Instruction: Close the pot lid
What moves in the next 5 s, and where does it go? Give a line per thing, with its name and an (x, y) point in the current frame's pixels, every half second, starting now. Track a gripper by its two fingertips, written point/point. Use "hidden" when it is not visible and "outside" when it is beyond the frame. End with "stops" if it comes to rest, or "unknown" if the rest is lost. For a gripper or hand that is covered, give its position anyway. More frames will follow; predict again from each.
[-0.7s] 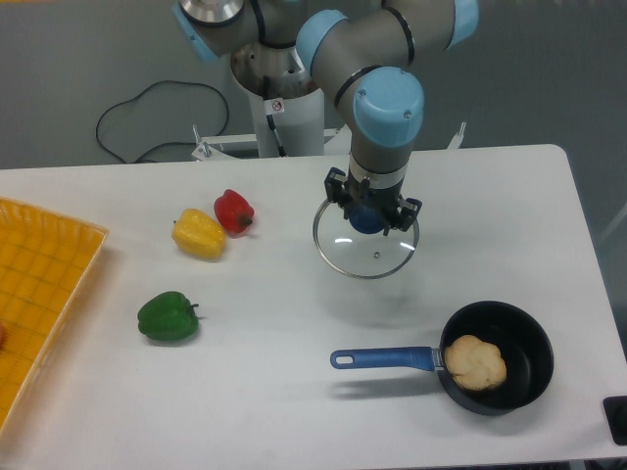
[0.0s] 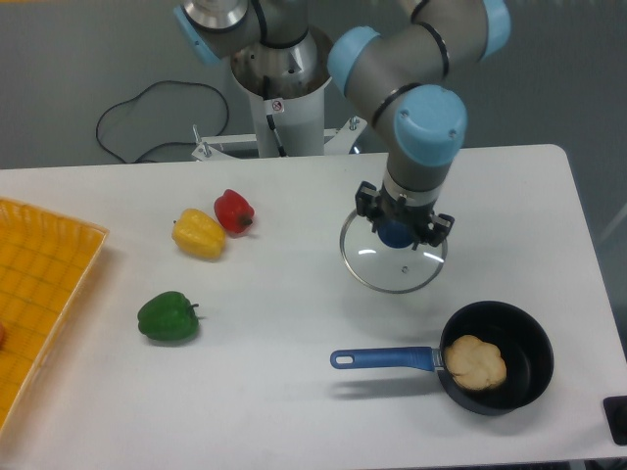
glass pot lid with blue knob: (393, 250) (421, 269) (447, 288) (465, 303) (480, 316) (485, 320) (490, 320) (496, 325) (496, 334) (499, 344) (500, 349)
gripper: (411, 243)/(380, 230) (443, 259)/(410, 246) (469, 284)/(435, 271) (491, 304)/(456, 291) (502, 313)/(467, 300) (508, 317)/(472, 305) (513, 315)/(477, 302) (520, 322)/(484, 309) (519, 333)/(482, 320) (523, 342)/(486, 330) (525, 347)/(488, 335)

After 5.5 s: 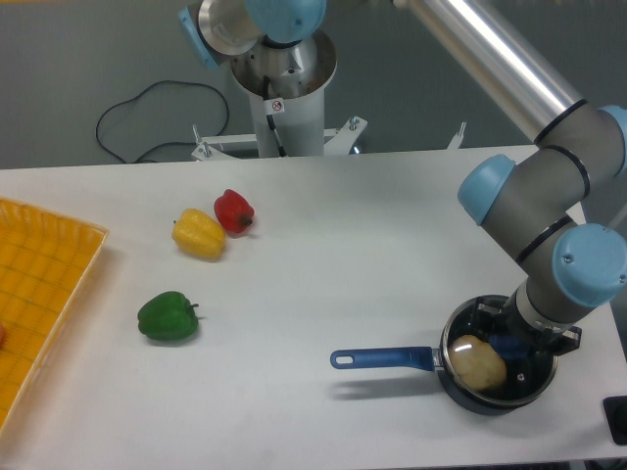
gripper: (525, 349)/(487, 336) (522, 349)/(485, 337) (523, 352)/(486, 340) (523, 353)/(486, 342) (524, 354)/(482, 340) (531, 356)/(476, 338) (523, 343)/(465, 323) (517, 329)/(459, 309) (513, 307)/(453, 288) (465, 218)/(406, 200) (478, 173)/(430, 142)

